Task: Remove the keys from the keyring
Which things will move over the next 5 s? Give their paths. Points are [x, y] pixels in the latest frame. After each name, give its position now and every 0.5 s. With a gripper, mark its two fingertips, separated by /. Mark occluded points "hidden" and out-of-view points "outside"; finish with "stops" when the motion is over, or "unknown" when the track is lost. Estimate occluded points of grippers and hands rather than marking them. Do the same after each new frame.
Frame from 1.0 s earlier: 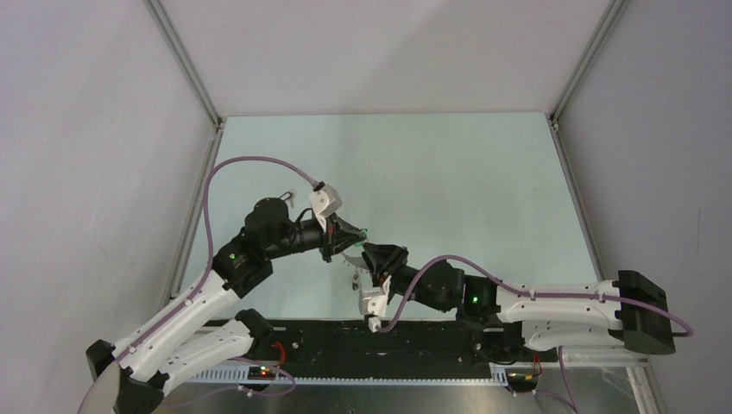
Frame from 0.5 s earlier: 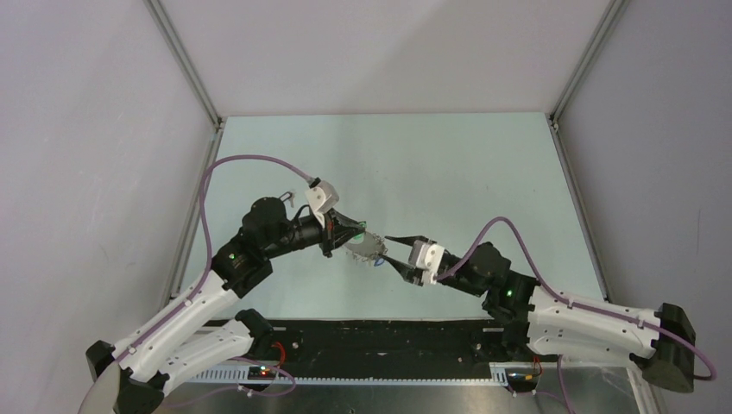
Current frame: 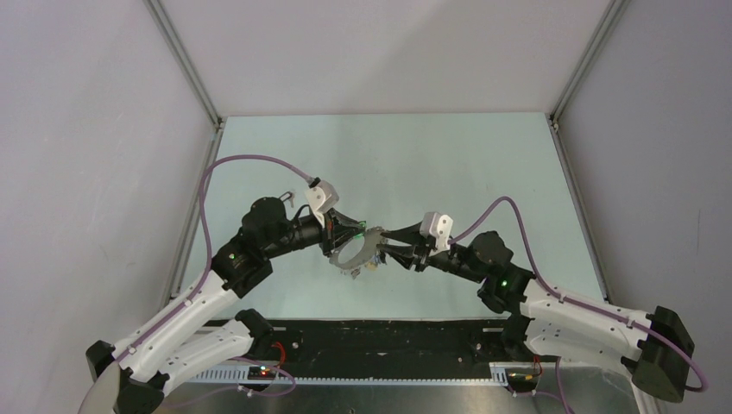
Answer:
large metal keyring with tagged keys: [358, 250] [355, 250] [363, 250] [358, 249] [358, 248] [358, 249] [354, 250] [354, 257] [355, 271] [357, 285] [374, 281]
key with green tag: [359, 233] [359, 233] [359, 234] [358, 232] [359, 231] [359, 231] [359, 231] [358, 231] [358, 232] [345, 212] [311, 195]
robot's left gripper: [364, 226]/[364, 226] [364, 226]/[364, 226] [364, 226]/[364, 226] [364, 225]/[364, 225] [364, 224]/[364, 224] [364, 224]/[364, 224] [364, 225]/[364, 225] [363, 225]/[363, 225] [366, 225]/[366, 225] [349, 205]/[349, 205] [311, 186]/[311, 186]
robot's right gripper: [377, 243]/[381, 233] [368, 240]/[371, 230] [363, 235]/[366, 226] [364, 232]/[364, 232] [361, 258]/[361, 257] [369, 237]/[371, 230] [362, 233]/[364, 228] [361, 233]/[361, 233] [349, 273]/[349, 273] [367, 251]/[367, 251] [406, 223]/[406, 223]

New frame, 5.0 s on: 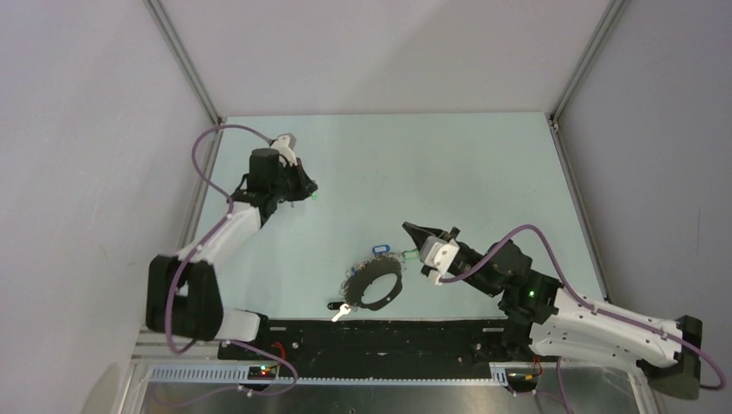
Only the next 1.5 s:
robot's left gripper: [316, 186]/[316, 186] [285, 193]/[300, 186] [269, 182]/[296, 170] [255, 201]/[286, 192]
robot's right gripper: [403, 224]/[403, 224] [407, 233]/[410, 228] [443, 201]/[475, 197] [468, 201]/[495, 210]

